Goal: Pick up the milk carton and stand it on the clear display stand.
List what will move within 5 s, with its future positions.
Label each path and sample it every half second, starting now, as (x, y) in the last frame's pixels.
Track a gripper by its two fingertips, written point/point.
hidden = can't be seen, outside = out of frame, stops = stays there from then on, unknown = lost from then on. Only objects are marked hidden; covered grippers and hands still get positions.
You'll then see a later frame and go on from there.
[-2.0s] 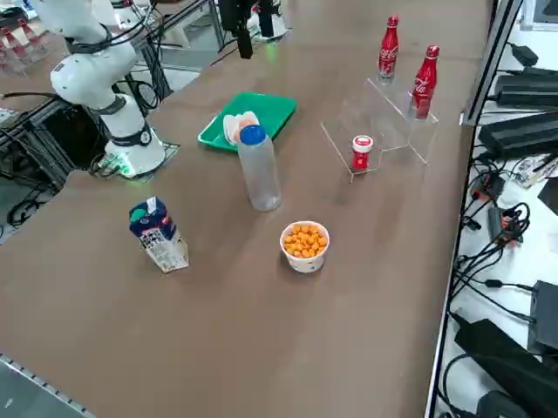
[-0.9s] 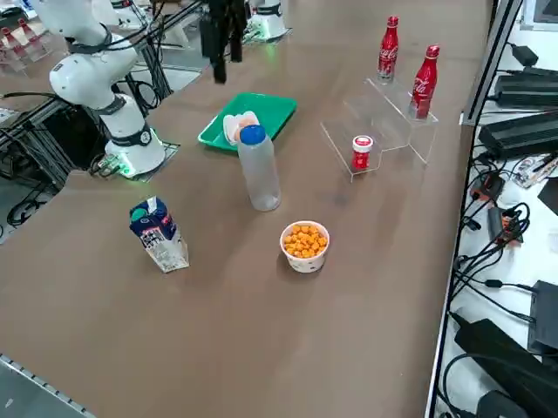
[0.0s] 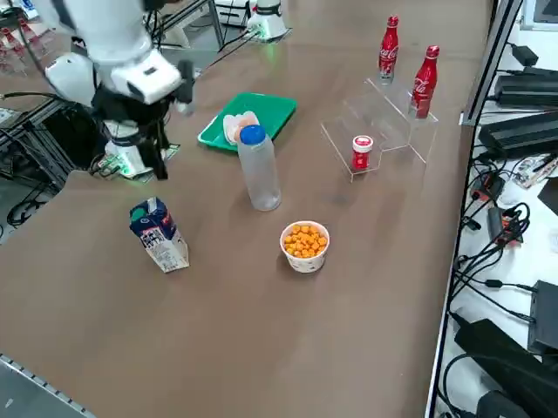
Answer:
blue and white milk carton: (160, 235) (160, 235) (160, 235) (160, 235) (160, 235) (160, 235) (167, 223) (182, 198) (197, 172) (250, 143) (302, 114)
gripper: (163, 179)/(165, 149) (149, 208)/(149, 179) (146, 224)/(146, 197) (148, 229)/(148, 203) (150, 232)/(150, 207) (153, 235)/(153, 213) (154, 233)/(154, 220) (150, 224)/(150, 211) (188, 166)/(187, 153) (265, 107)/(259, 97) (324, 76)/(319, 68)

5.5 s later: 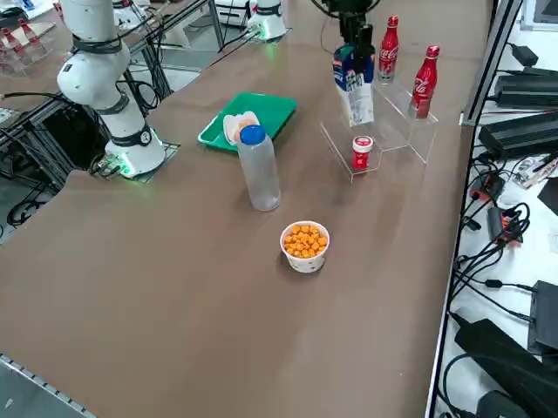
blue and white milk carton: (355, 85) (369, 84) (371, 87) (373, 90) (375, 92) stops
gripper: (359, 71)/(353, 64) (374, 73)/(367, 66) (376, 72)/(368, 65) (378, 78)/(370, 70) (381, 78)/(367, 65) (391, 66)/(376, 54) (399, 56)/(383, 45) (379, 41)/(369, 28) (318, 42)/(323, 24) (268, 81)/(282, 58) (246, 76)/(262, 51)

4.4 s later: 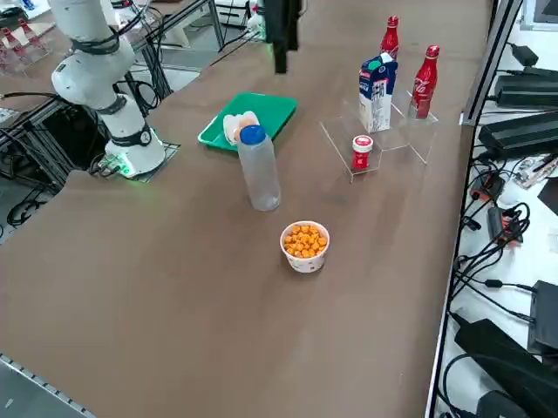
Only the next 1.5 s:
gripper: (281, 72)/(293, 50) (250, 78)/(266, 54) (241, 68)/(257, 45) (249, 47)/(262, 27)

